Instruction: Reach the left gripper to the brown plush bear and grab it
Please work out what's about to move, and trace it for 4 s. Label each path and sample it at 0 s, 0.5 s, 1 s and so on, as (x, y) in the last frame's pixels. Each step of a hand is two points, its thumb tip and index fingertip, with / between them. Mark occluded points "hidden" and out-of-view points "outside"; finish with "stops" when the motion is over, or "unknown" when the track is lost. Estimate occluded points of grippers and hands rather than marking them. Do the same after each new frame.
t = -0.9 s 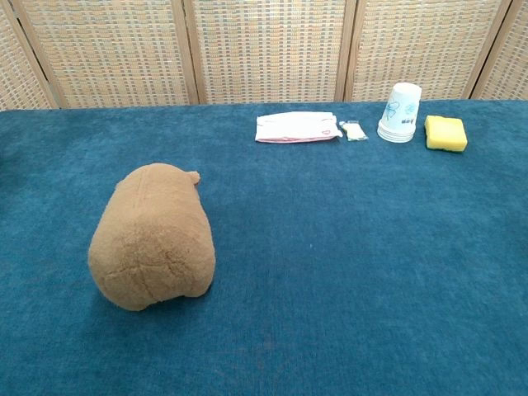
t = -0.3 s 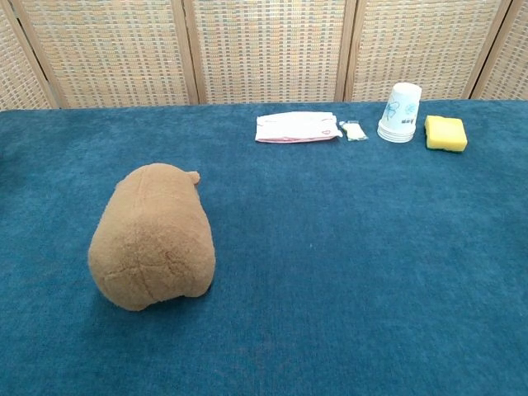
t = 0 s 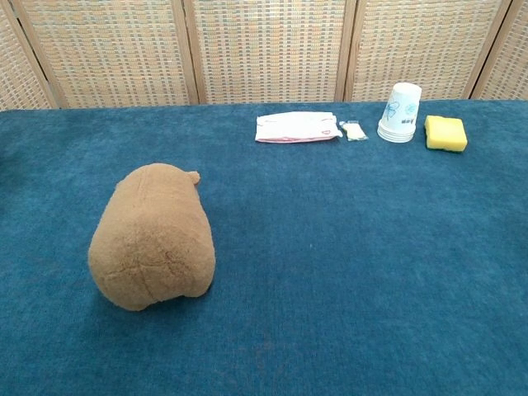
black five-fingered robot hand: outside outside (27, 153)/(40, 138) (95, 172)/(101, 166) (114, 187)/(119, 181) (120, 190)/(125, 181) (124, 188)/(129, 179) stops

